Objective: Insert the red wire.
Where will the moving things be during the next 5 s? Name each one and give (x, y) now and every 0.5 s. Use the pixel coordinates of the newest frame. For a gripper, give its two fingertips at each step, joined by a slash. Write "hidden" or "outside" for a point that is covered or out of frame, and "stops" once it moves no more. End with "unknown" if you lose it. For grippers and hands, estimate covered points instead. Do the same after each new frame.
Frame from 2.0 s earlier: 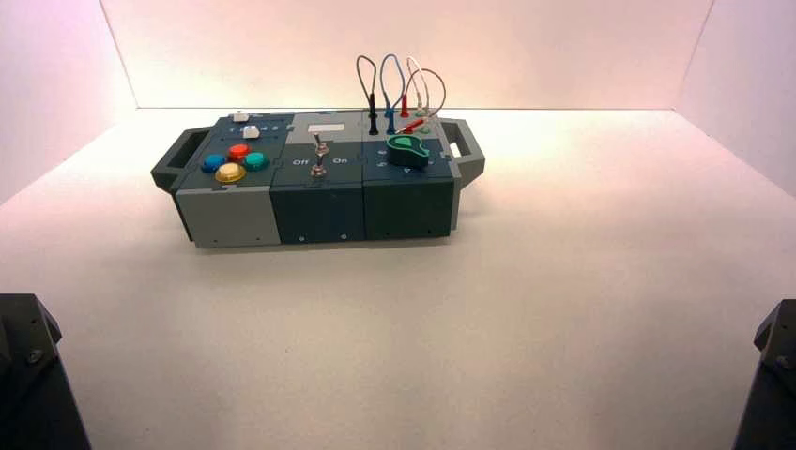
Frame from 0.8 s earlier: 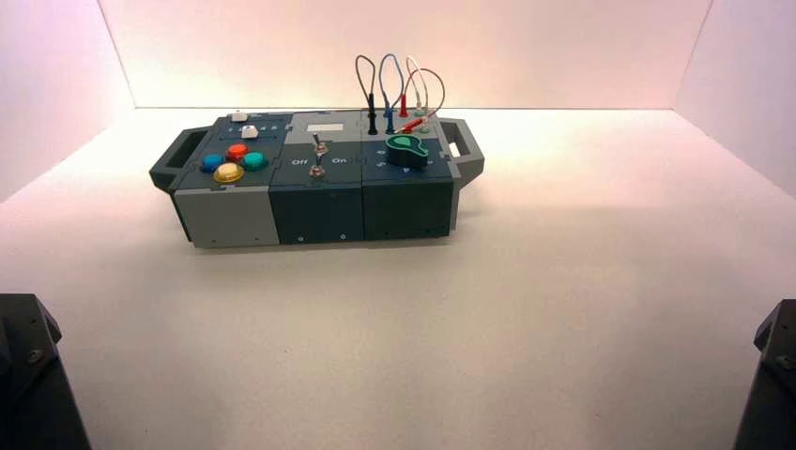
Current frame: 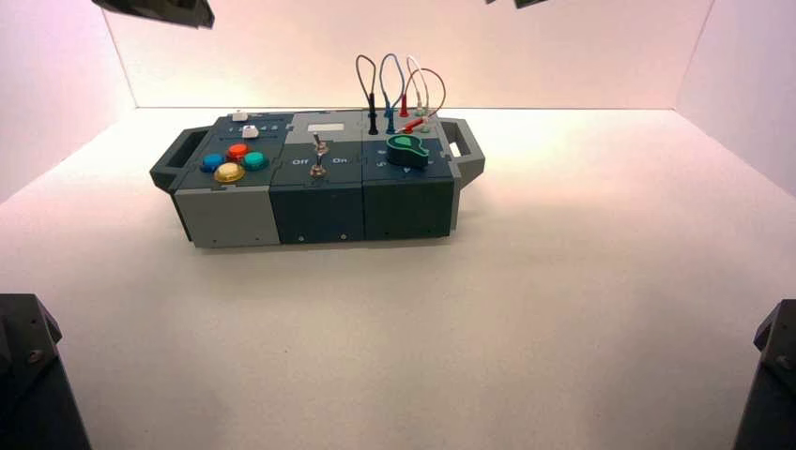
robot's left gripper: (164, 9)/(195, 11) (175, 6)/(205, 6) (177, 4)/(207, 4) (177, 14)/(206, 15) (177, 14)/(204, 19) (176, 16)/(204, 21) (170, 20)/(198, 24) (173, 29)/(201, 34) stops
robot's right gripper: outside (437, 1)/(506, 16) (414, 45)/(473, 36) (425, 53)/(468, 27) (424, 71)/(453, 39) (411, 91)/(427, 52) (406, 104)/(419, 65) (400, 117)/(412, 79) (407, 107)/(419, 67) (414, 82)/(425, 42) (393, 68)/(404, 25)

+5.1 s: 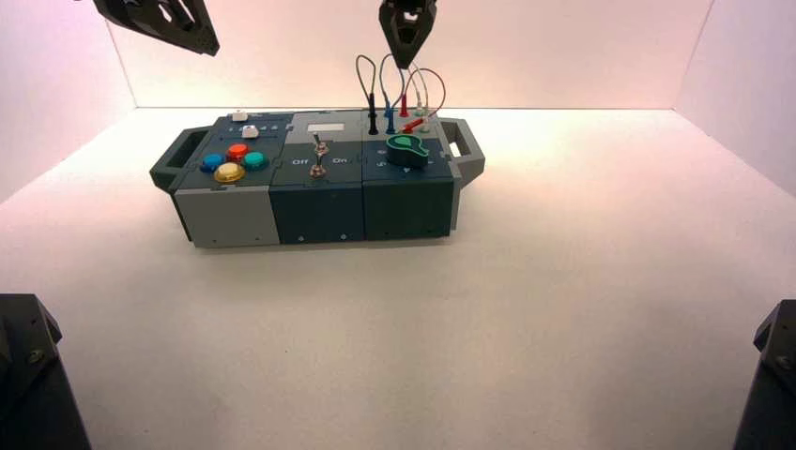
robot's right gripper: (389, 70)/(400, 26) (396, 98)/(403, 54) (398, 118)/(404, 75) (401, 130)/(408, 89) (406, 135)/(413, 95) (410, 132)/(416, 102) (410, 119)/(411, 117) (421, 95)/(421, 95) (410, 103)/(410, 103) (385, 120)/(394, 93) (335, 100)/(393, 83)

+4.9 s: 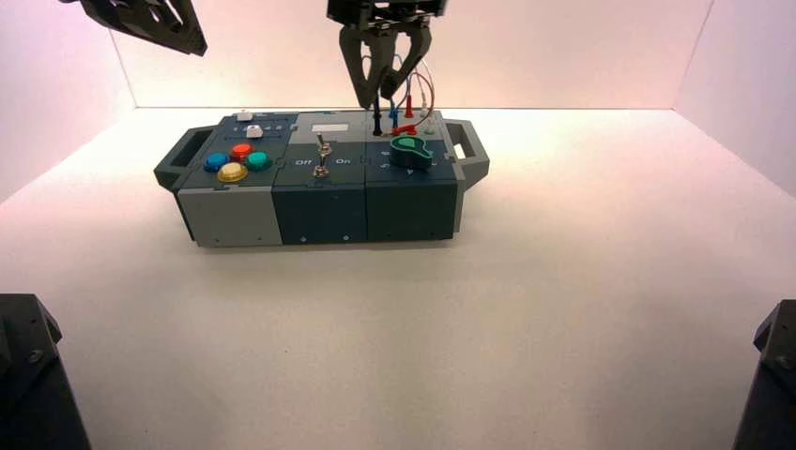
robot's left gripper: (160, 36)/(189, 41) (160, 33)/(190, 35) (160, 29)/(191, 31) (190, 38)/(218, 43) (201, 34)/(229, 39) (211, 32)/(239, 37) (216, 34)/(243, 40) stops
robot's right gripper: (341, 106)/(389, 84) (328, 85)/(401, 90) (361, 83)/(432, 102) (363, 84)/(432, 109) (366, 79)/(434, 108) (369, 101)/(436, 128) (369, 111)/(434, 136) (366, 103)/(431, 129) (368, 105)/(429, 129) (370, 107)/(419, 126) (377, 108)/(410, 121)

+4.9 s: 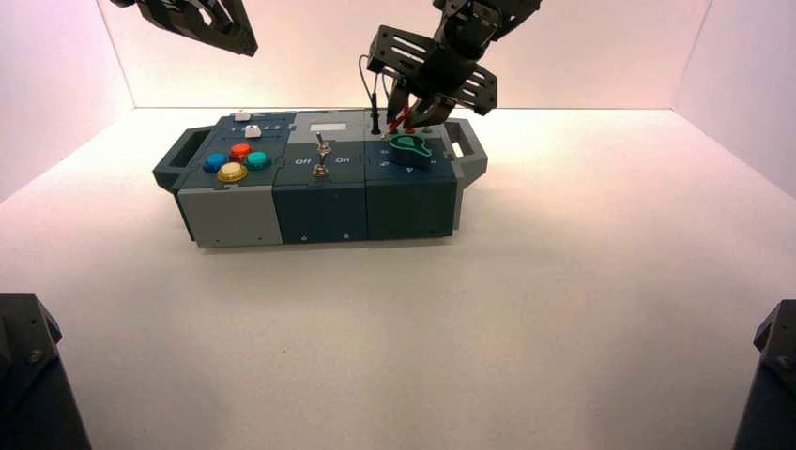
red wire with plugs: (404, 104) (404, 104) (414, 99) (419, 99) stops
robot's right gripper: (374, 107)/(414, 122) (389, 111)/(399, 115) (403, 102)/(407, 103) (410, 109)/(414, 109) (419, 98)/(423, 98) stops

